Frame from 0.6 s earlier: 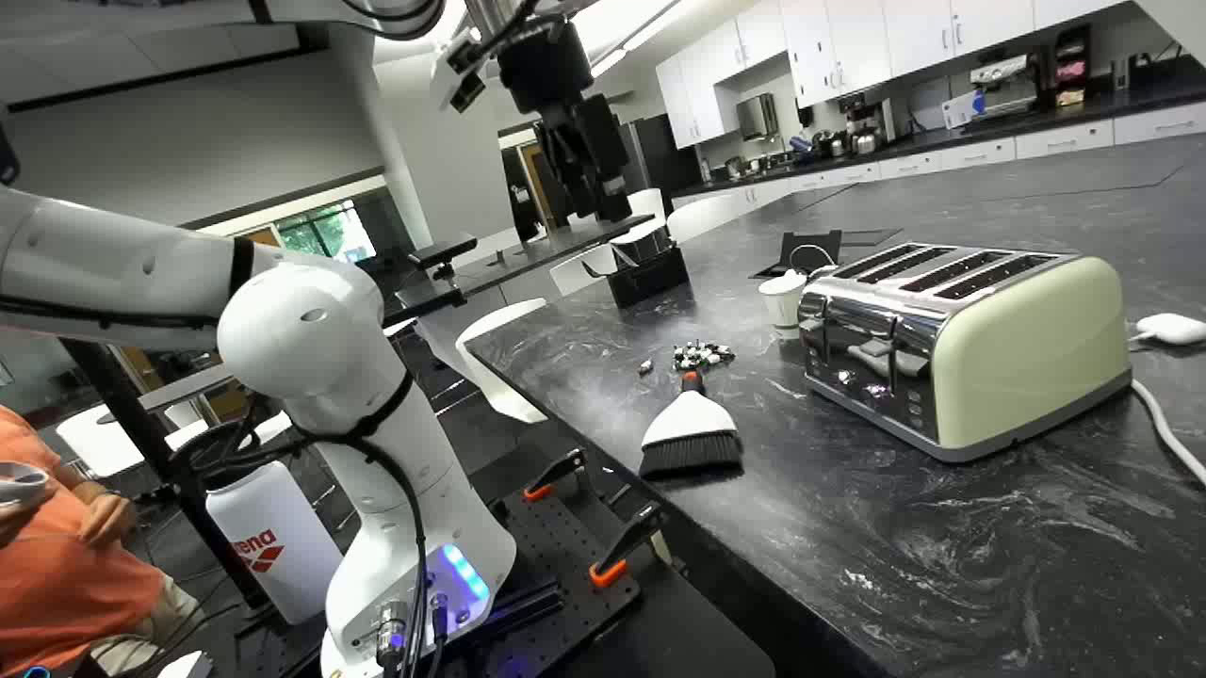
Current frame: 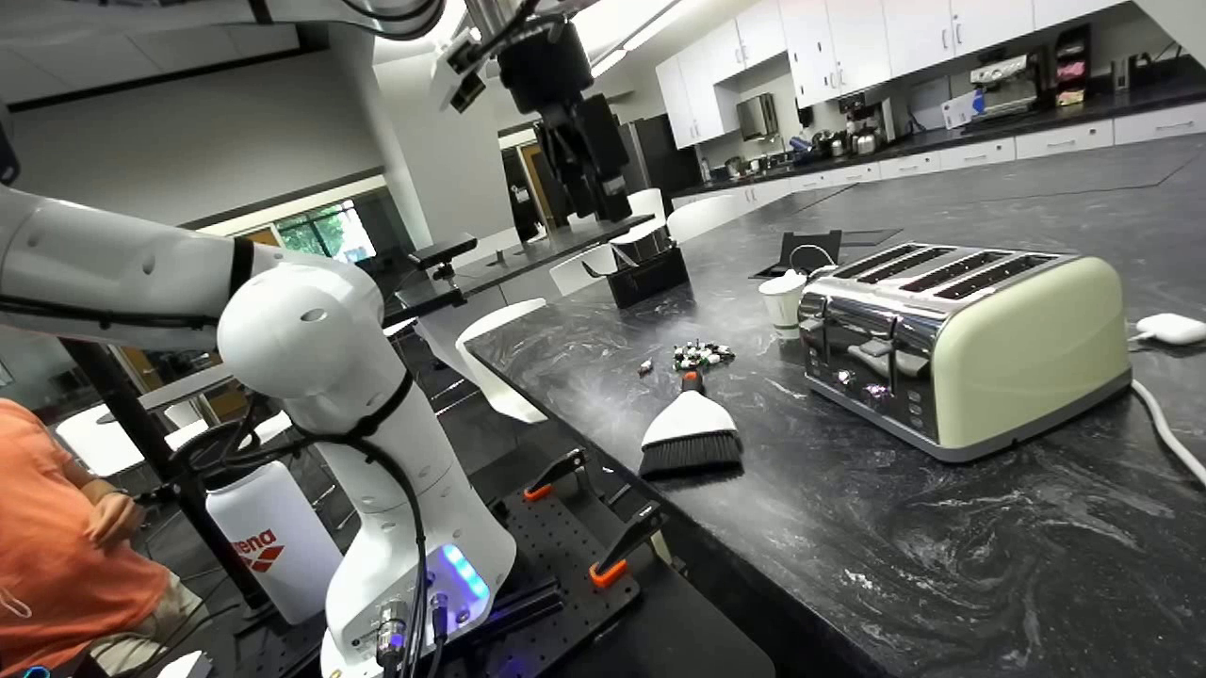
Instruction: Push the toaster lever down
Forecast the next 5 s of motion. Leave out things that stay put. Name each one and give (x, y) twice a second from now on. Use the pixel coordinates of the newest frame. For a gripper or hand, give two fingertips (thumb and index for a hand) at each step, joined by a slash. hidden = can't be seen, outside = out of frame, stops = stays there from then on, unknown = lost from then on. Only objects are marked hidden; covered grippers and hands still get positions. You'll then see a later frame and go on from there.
white VR controller: hidden hidden hidden (134, 581) (153, 589) (162, 592) (159, 597) (156, 602) (155, 612) (157, 625) (158, 633)
black robot gripper: (586, 213)/(618, 218) (636, 222)/(673, 228) (686, 232)/(728, 238) (752, 262)/(790, 268) (815, 297)/(834, 299) (842, 315)/(852, 313) (846, 324)/(856, 322) (850, 333)/(859, 331) (857, 341)/(866, 339) (865, 349)/(875, 347) (872, 361)/(882, 359)
human hand on the left: outside outside outside (153, 583)/(164, 582) (171, 589)/(180, 591) (182, 592)/(190, 595) (180, 596)/(188, 600) (178, 601)/(187, 604) (174, 613)/(186, 614) (169, 631)/(184, 628) (166, 642)/(183, 637)

